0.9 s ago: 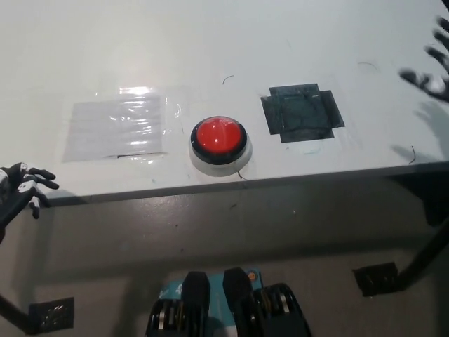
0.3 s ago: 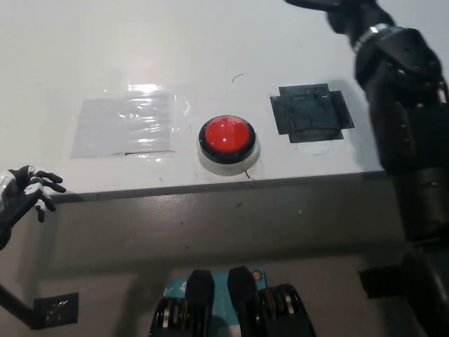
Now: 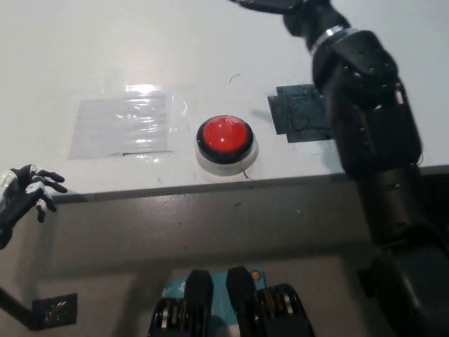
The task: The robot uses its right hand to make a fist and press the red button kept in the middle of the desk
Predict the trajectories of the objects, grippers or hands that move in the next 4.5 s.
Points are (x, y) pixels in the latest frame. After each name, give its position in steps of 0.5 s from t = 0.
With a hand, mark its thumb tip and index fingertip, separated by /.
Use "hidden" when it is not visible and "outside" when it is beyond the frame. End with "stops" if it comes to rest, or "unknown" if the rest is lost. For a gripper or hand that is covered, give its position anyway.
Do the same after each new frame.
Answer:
left hand: (55, 210)/(67, 191) (56, 205)/(69, 186) (58, 200)/(72, 179) (59, 194)/(73, 173) (58, 188)/(72, 168) (59, 190)/(72, 169) (58, 197)/(71, 177) (55, 202)/(69, 183) (55, 206)/(67, 187) (54, 207)/(65, 189)
right hand: (230, 0)/(267, 0) (165, 59)/(210, 48) (183, 111)/(224, 104) (189, 127)/(224, 120) (191, 130)/(225, 124) (193, 121)/(227, 114) (198, 71)/(236, 62) (233, 27)/(275, 18) (322, 20)/(343, 8) (398, 100)/(411, 79)

